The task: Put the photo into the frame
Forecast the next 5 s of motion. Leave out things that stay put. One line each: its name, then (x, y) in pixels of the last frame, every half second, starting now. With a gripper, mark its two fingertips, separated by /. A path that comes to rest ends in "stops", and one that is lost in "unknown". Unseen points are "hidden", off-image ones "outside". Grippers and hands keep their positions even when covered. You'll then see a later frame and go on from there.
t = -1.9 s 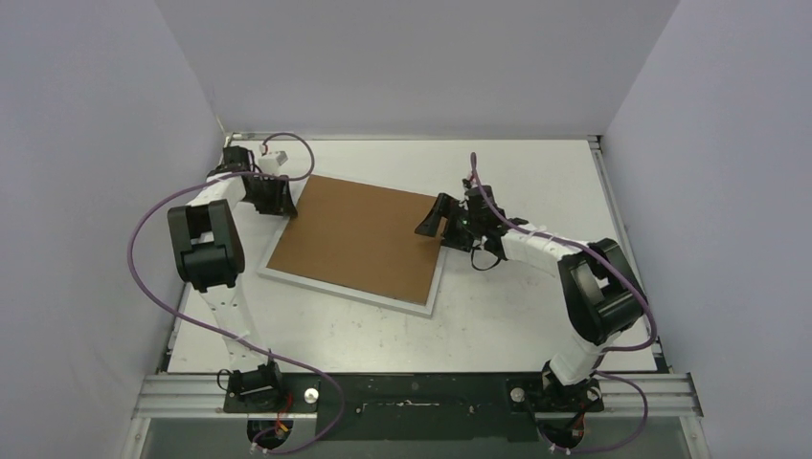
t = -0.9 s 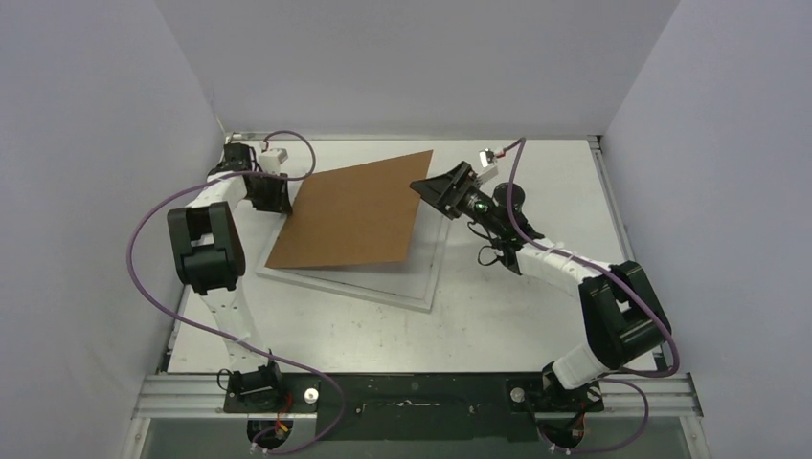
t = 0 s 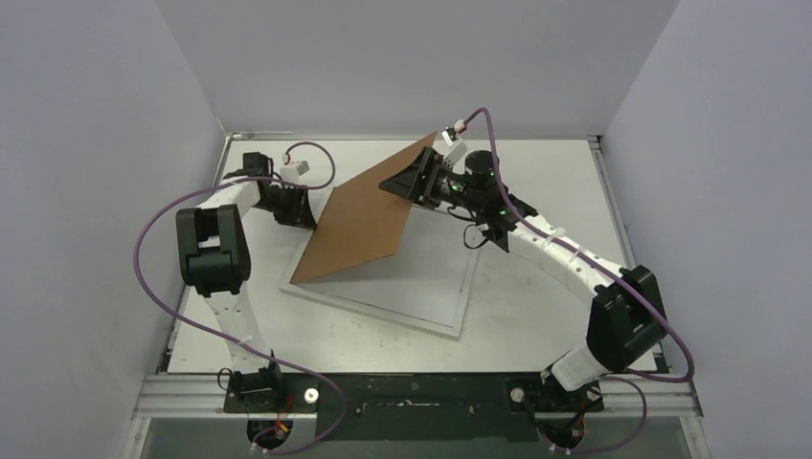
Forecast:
brown backing board: (362, 216) (372, 223) (392, 216) (413, 167) (462, 172) (499, 191) (496, 200) (490, 203) stops
robot's left gripper: (310, 226)/(317, 226) (310, 228)/(316, 228) (297, 216)/(305, 214) (286, 207)/(295, 204) (293, 219)/(300, 217) (295, 222)/(302, 221) (295, 224)/(302, 223) stops
robot's right gripper: (382, 184)/(396, 191) (408, 209)/(416, 214) (420, 191)/(426, 195) (451, 144)/(453, 150) (512, 163)/(514, 171) (532, 186)/(534, 194) (532, 211)/(536, 222) (524, 226)/(543, 250) (475, 249)/(508, 260) (454, 278)/(484, 283) (463, 283)/(481, 287)

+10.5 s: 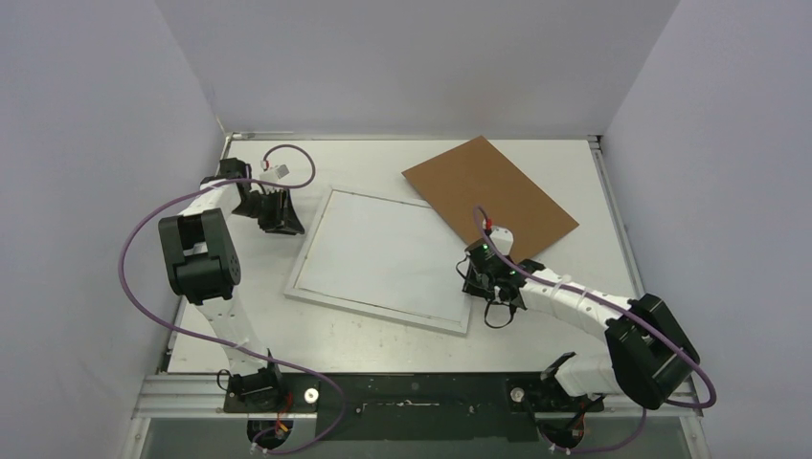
robot's right gripper: (466, 286)/(474, 287) (463, 277)/(482, 280) (464, 260)/(490, 265) (460, 258)/(486, 265) (462, 261)/(488, 268) (469, 241)/(494, 249) (469, 237)/(493, 244) (466, 235)/(487, 241) (469, 239)/(485, 243) (470, 238)/(483, 242) (473, 234)/(484, 237)

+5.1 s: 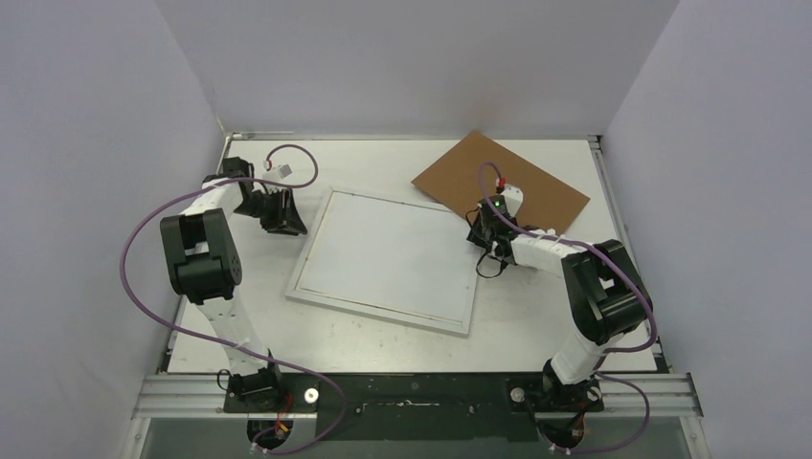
brown backing board: (502, 194) (502, 194) (502, 194) (502, 194) (502, 194) (502, 194) (503, 194) (503, 194) (504, 194) (507, 185) (511, 175)
robot's left gripper: (299, 233)/(307, 231) (299, 233)/(307, 231) (300, 235)/(307, 233) (300, 235)/(307, 233) (301, 235)/(306, 234) (297, 239)/(306, 238) (309, 244)/(314, 244) (309, 250)/(315, 249) (301, 243)/(310, 241) (290, 233)/(301, 230) (286, 229)/(298, 226)
robot's right gripper: (473, 233)/(484, 237) (475, 234)/(483, 237) (475, 236)/(482, 239) (472, 240)/(479, 243) (465, 243)/(480, 247) (463, 241)/(483, 247) (462, 246)/(483, 253) (519, 222)/(543, 247) (547, 241)/(557, 272) (540, 233)/(542, 251) (540, 231)/(540, 234)

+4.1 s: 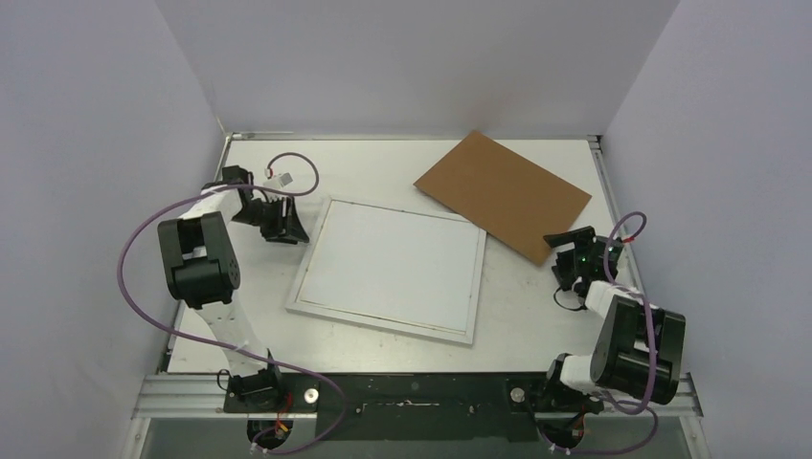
brown backing board: (504, 194) (508, 184) (511, 174) (513, 161) (513, 163) (508, 161) (502, 157) (500, 160) (500, 169) (504, 166) (505, 162)
robot's left gripper: (299, 241)/(309, 239) (289, 232)/(300, 230) (284, 223)/(297, 221) (331, 161)/(340, 175) (345, 185)/(345, 204) (345, 186)/(344, 203) (345, 190)/(345, 205) (340, 184)/(342, 198) (341, 191)/(342, 200) (341, 195)/(341, 198) (319, 198)/(320, 199)
robot's right gripper: (546, 238)/(554, 268) (539, 239)/(540, 250) (542, 225)/(542, 227) (552, 181)/(552, 184) (552, 183)/(552, 186) (549, 187)/(549, 189) (548, 184)/(547, 187) (548, 187)/(548, 189) (546, 192)/(546, 195) (549, 191)/(549, 194) (552, 189)/(552, 192)

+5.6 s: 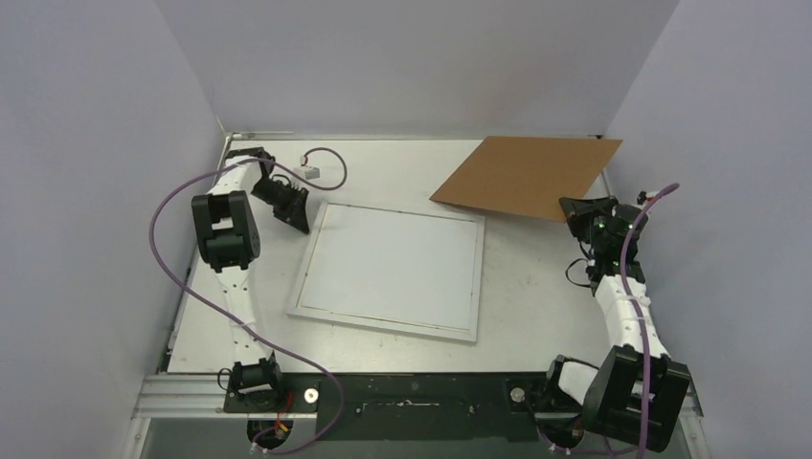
brown backing board: (525, 175) (506, 179) (479, 191) (467, 185) (461, 182) (458, 180) (458, 180) (458, 180) (465, 186) (440, 166) (384, 156)
robot's left gripper: (308, 231)/(309, 231) (298, 251)/(299, 252) (293, 265)/(294, 267) (296, 265)/(297, 267) (296, 272)/(296, 275) (298, 269)/(298, 272) (298, 262)/(299, 265) (297, 257)/(298, 259) (293, 246)/(295, 250) (313, 186)/(324, 223) (325, 183)/(339, 223)
robot's right gripper: (561, 199)/(562, 202) (544, 194)/(545, 197) (511, 225)/(512, 227) (497, 231)/(498, 235) (480, 240)/(482, 244) (498, 238)/(500, 242) (497, 233)/(506, 249) (482, 227)/(483, 230) (498, 228)/(498, 230) (459, 186)/(460, 189) (422, 179)/(423, 181)

